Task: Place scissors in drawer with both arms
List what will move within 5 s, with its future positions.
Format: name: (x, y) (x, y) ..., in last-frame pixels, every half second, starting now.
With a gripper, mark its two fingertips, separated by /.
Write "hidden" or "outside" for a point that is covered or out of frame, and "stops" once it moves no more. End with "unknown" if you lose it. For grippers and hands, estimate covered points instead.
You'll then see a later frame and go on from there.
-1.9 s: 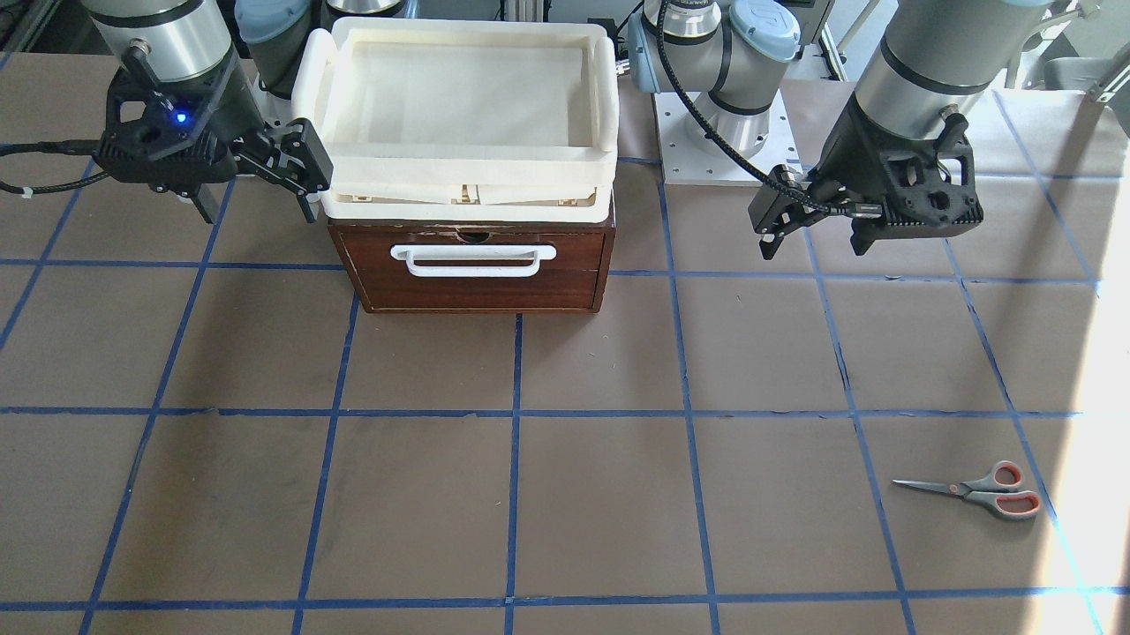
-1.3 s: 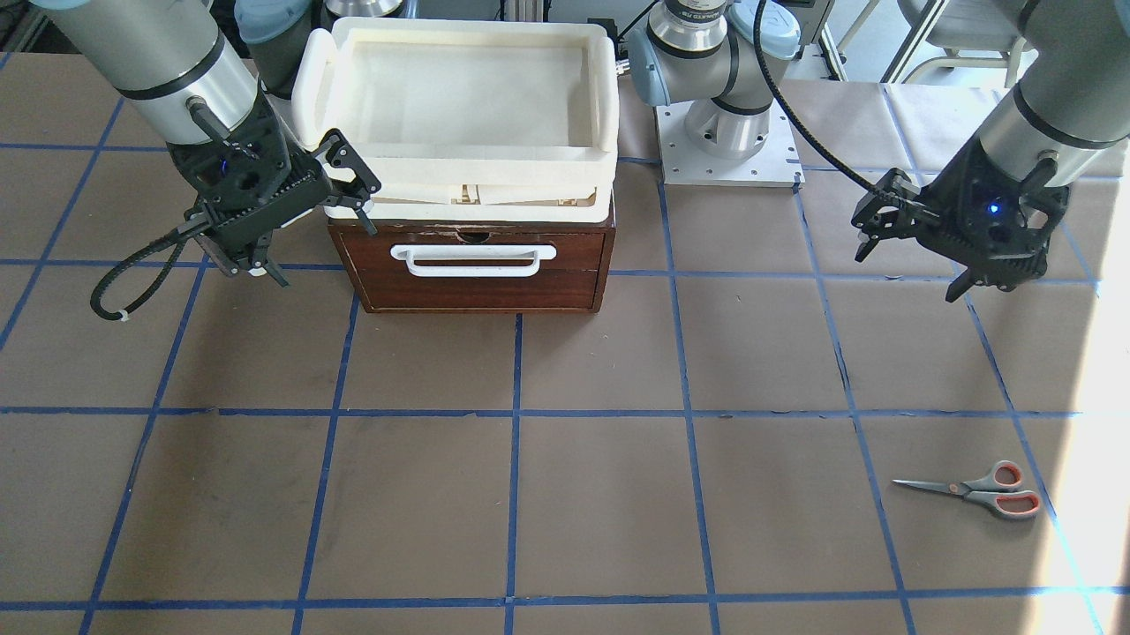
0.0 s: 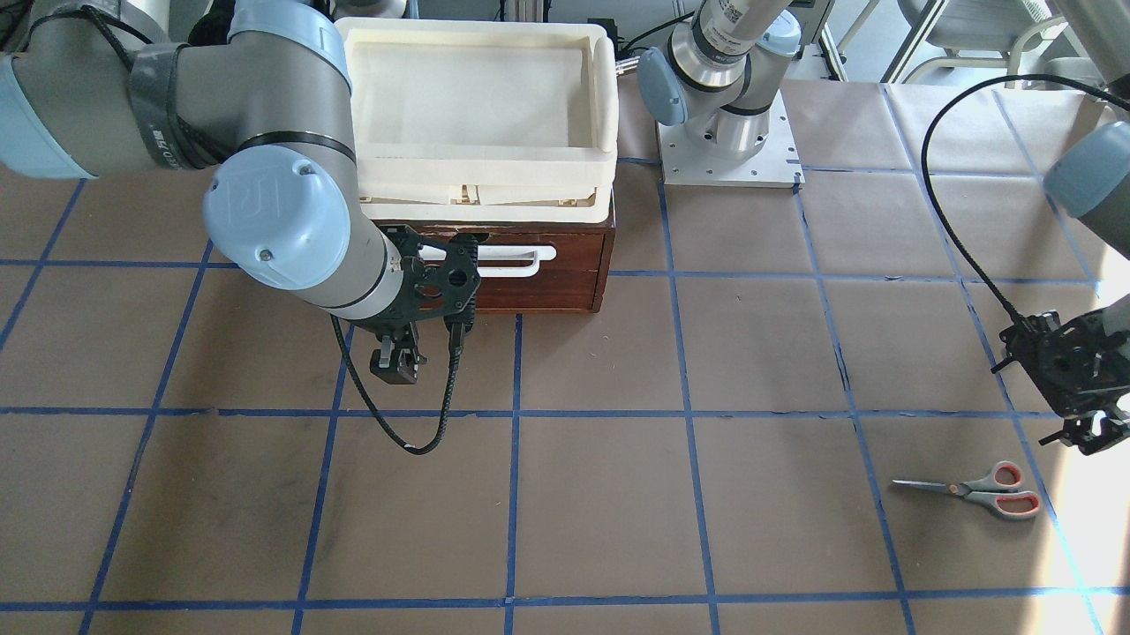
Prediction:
orange-handled scissors: (983, 490) (983, 490) (983, 490) (983, 490) (983, 490) (984, 489) (987, 485) (990, 481) (991, 472) (987, 444) (980, 426)
robot's left gripper: (1041, 440)/(996, 375) (1025, 502)/(989, 436) (997, 516)/(971, 453) (983, 522)/(962, 459) (974, 520)/(956, 462) (973, 514)/(961, 473) (975, 505)/(969, 482) (983, 502)/(977, 479) (988, 488)/(982, 464) (990, 458)/(984, 434) (984, 443)/(978, 418)
robot's right gripper: (423, 277)/(418, 353) (452, 273)/(452, 339) (463, 262)/(464, 324) (463, 262)/(465, 322) (465, 264)/(468, 324) (469, 259)/(471, 320) (470, 256)/(473, 318) (468, 253)/(470, 313) (469, 259)/(472, 312) (469, 267)/(471, 308) (469, 281)/(470, 309)

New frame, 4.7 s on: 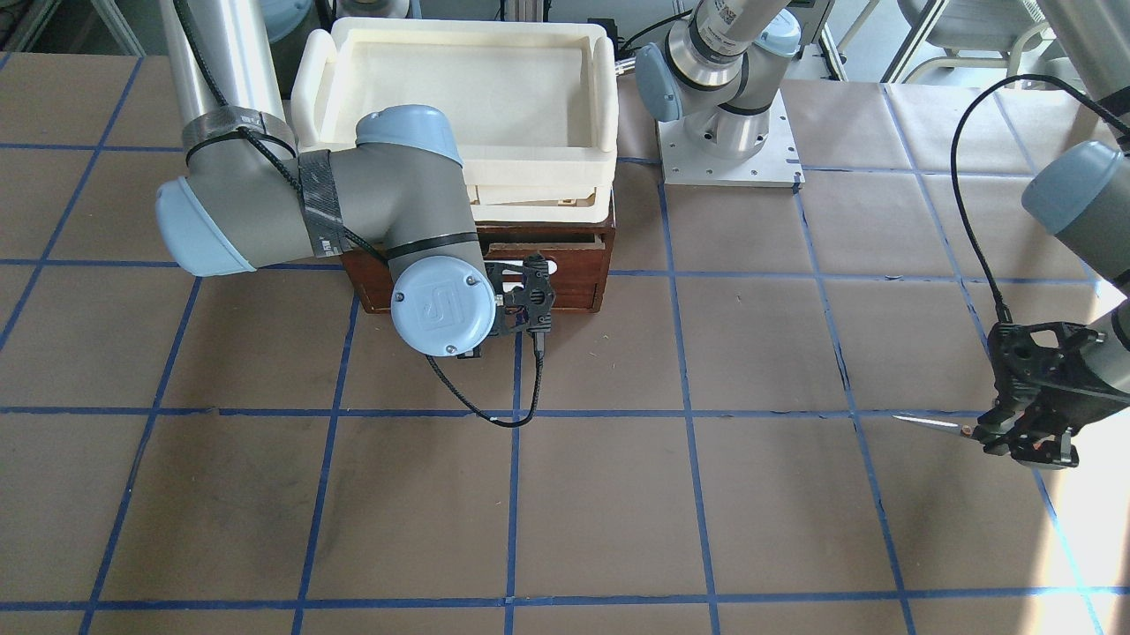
orange-handled scissors: (985, 430) (975, 422) (964, 414) (929, 401) (890, 388) (826, 366) (761, 345) (697, 324) (638, 313) (580, 303) (535, 295)
wooden drawer with white handle: (471, 258) (470, 268) (468, 280) (466, 298) (464, 314) stops
robot's left gripper: (987, 450)/(981, 425) (982, 438)/(977, 413) (968, 432)/(964, 407) (939, 422)/(936, 397) (884, 403)/(883, 377) (840, 378)/(840, 353) (775, 357)/(776, 332) (676, 335)/(678, 310) (587, 306)/(591, 282) (550, 305)/(554, 281) (523, 305)/(528, 282)
robot's right gripper: (468, 275)/(470, 304) (468, 291)/(470, 319) (460, 337)/(461, 365) (461, 381)/(462, 410) (456, 402)/(458, 431) (454, 385)/(456, 444) (396, 337)/(386, 421) (300, 245)/(236, 317) (270, 218)/(169, 248) (268, 205)/(168, 201) (276, 201)/(178, 190)

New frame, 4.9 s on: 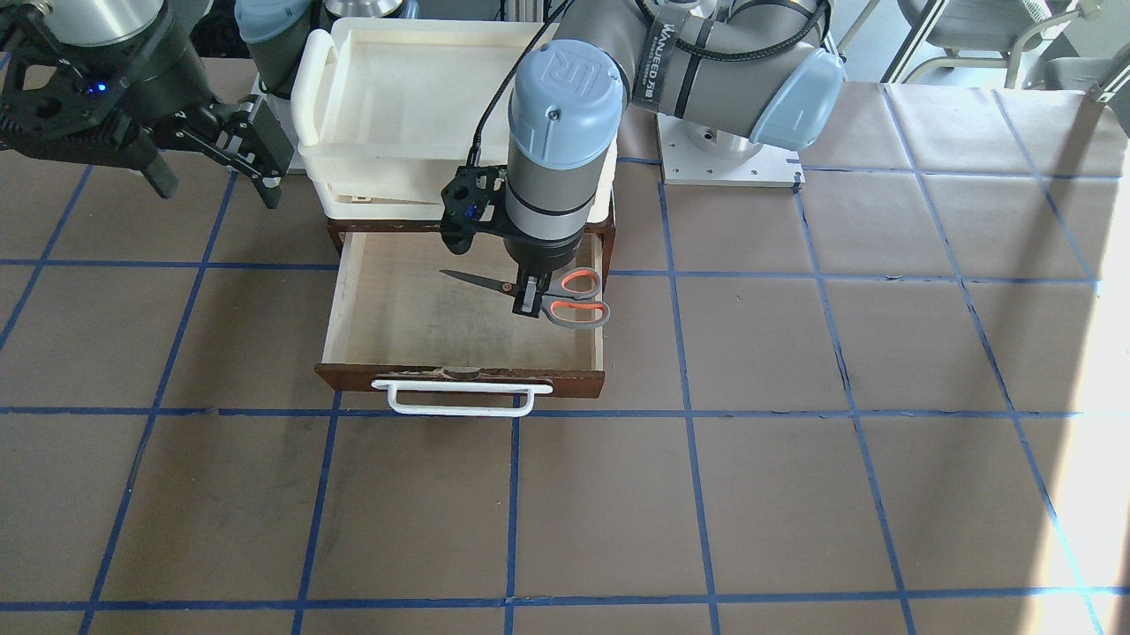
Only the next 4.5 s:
orange-handled scissors: (537, 295) (529, 297) (521, 300) (522, 309) (524, 317) stops
robot's left gripper: (528, 305)/(533, 282) (515, 307)/(521, 285) (509, 311)/(515, 287) (501, 321)/(509, 267) (539, 312)/(518, 251) (620, 284)/(555, 234) (710, 253)/(621, 229) (827, 247)/(737, 243) (842, 247)/(755, 245) (835, 248)/(750, 247)
robot's right gripper: (273, 201)/(175, 190) (299, 201)/(198, 194) (303, 211)/(200, 211) (306, 224)/(206, 225) (311, 229)/(213, 229) stops

